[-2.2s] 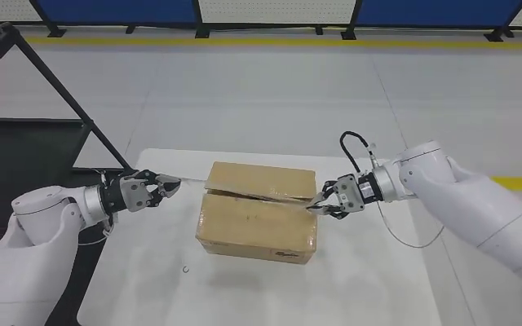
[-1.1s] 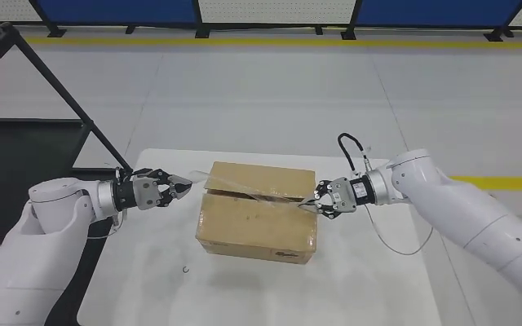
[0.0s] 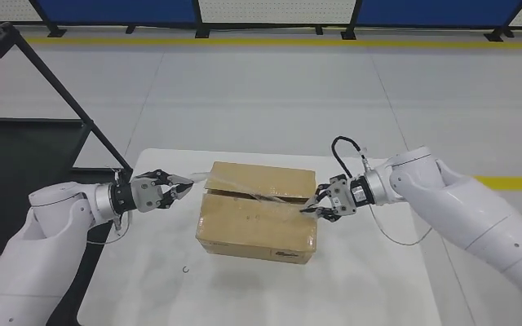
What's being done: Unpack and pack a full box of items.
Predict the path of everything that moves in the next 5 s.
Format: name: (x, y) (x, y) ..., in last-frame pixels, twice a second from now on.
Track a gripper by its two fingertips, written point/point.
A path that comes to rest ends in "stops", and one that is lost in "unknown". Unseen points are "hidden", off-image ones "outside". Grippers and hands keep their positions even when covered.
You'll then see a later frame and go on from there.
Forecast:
clear tape strip: (247, 191) (243, 185) (246, 186) (249, 182) (249, 180) (247, 177) (247, 178) (248, 182) (249, 187) (253, 195) (256, 199)
robot's left gripper: (196, 182)/(195, 181) (191, 187)/(191, 186) (188, 193)/(188, 193) (188, 195)/(188, 194) (189, 202)/(189, 202) (189, 196)/(189, 195) (189, 202)/(189, 202) (189, 203)/(189, 202) (190, 206)/(190, 206) (192, 204)/(192, 203) (196, 203)/(196, 202)
robot's right gripper: (299, 210)/(299, 211) (304, 196)/(305, 196) (302, 181)/(302, 181) (310, 168)/(310, 168) (310, 168)/(310, 168) (312, 169)/(312, 169) (316, 170)/(316, 170) (316, 177)/(316, 177) (315, 182)/(315, 183) (316, 181)/(317, 202) (326, 163)/(328, 219)

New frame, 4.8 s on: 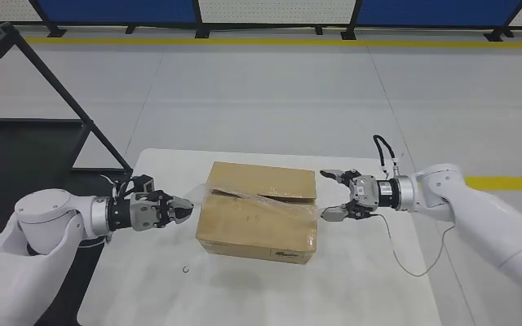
robot's left gripper: (195, 205)/(195, 204) (195, 200)/(195, 199) (196, 197)/(196, 196) (200, 195)/(200, 194) (199, 191)/(199, 190) (198, 190)/(198, 189) (201, 189)/(201, 189) (198, 185)/(198, 184) (195, 189)/(195, 188) stops
robot's right gripper: (322, 169)/(324, 220) (332, 159)/(332, 213) (340, 153)/(334, 203) (343, 151)/(335, 197) (340, 157)/(332, 203) (340, 159)/(331, 202) (340, 160)/(329, 201) (334, 162)/(326, 207) (332, 166)/(325, 208) (332, 165)/(323, 204) (333, 166)/(323, 204)

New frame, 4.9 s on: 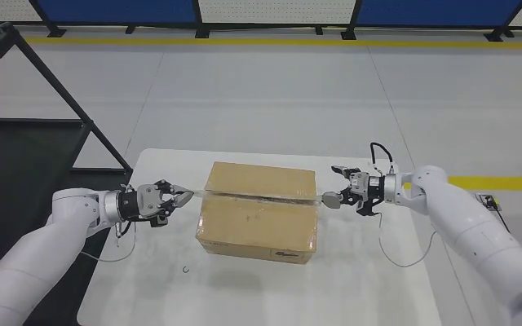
robot's right gripper: (333, 166)/(323, 204) (336, 166)/(326, 204) (340, 167)/(329, 203) (359, 157)/(347, 195) (361, 156)/(349, 194) (356, 157)/(345, 205) (369, 166)/(357, 216) (360, 181)/(351, 220) (366, 189)/(350, 216) (350, 193)/(345, 207) (333, 199)/(334, 202)

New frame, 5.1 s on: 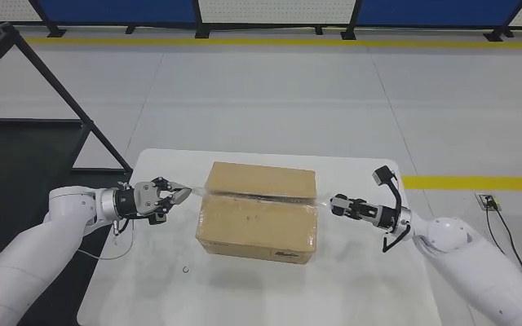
robot's left gripper: (194, 189)/(194, 189) (194, 189)/(194, 189) (192, 187)/(191, 187) (191, 199)/(191, 199) (196, 202)/(195, 201) (194, 204)/(194, 203) (195, 197)/(195, 197) (197, 196)/(197, 196) (199, 191)/(199, 191) (201, 191)/(201, 190) (199, 198)/(202, 182)
robot's right gripper: (331, 200)/(332, 202) (326, 201)/(326, 201) (324, 205)/(324, 205) (320, 208)/(320, 209) (326, 196)/(326, 196) (339, 189)/(339, 189) (337, 190)/(337, 190) stops

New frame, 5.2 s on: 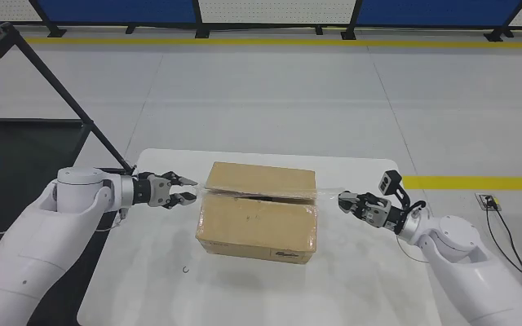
robot's left gripper: (196, 198)/(198, 179) (189, 201)/(188, 163) (193, 203)/(191, 164) (195, 204)/(193, 165) (197, 205)/(195, 167) (197, 209)/(196, 174) (202, 209)/(203, 184) (201, 208)/(202, 184) (199, 204)/(197, 181) (197, 205)/(194, 182) (193, 219)/(187, 185)
robot's right gripper: (337, 194)/(337, 194) (338, 197)/(338, 197) (338, 203)/(338, 204) (341, 196)/(336, 213) (351, 188)/(339, 220) (351, 190)/(338, 217) (342, 193)/(335, 206) (338, 196)/(338, 196) (336, 184)/(336, 184) (325, 173)/(325, 173) (316, 165)/(316, 165)

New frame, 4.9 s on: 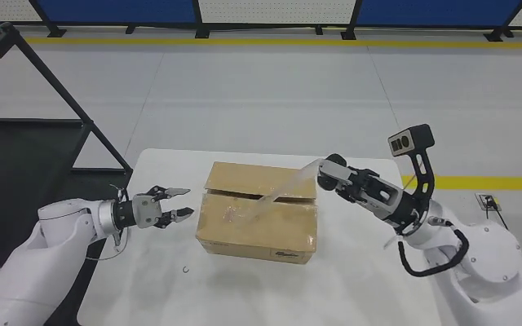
clear tape strip: (275, 194) (276, 196) (278, 183) (281, 179) (269, 175) (261, 175) (253, 175) (232, 169) (231, 176) (235, 182) (242, 184)
robot's left gripper: (194, 213)/(189, 185) (190, 231)/(180, 175) (195, 209)/(176, 161) (178, 193)/(142, 142) (186, 185)/(144, 135) (195, 202)/(184, 161) (207, 215)/(192, 176) (224, 229)/(206, 183) (232, 231)/(204, 176) (237, 235)/(206, 175) (243, 230)/(218, 178)
robot's right gripper: (318, 163)/(318, 164) (315, 166)/(315, 166) (312, 156)/(312, 156) (297, 140)/(296, 140) (301, 141)/(301, 141) (295, 123)/(295, 123) (280, 139)/(279, 138) (244, 141)/(244, 140) (253, 157)/(252, 156) (262, 163)/(261, 162) (276, 171)/(276, 169)

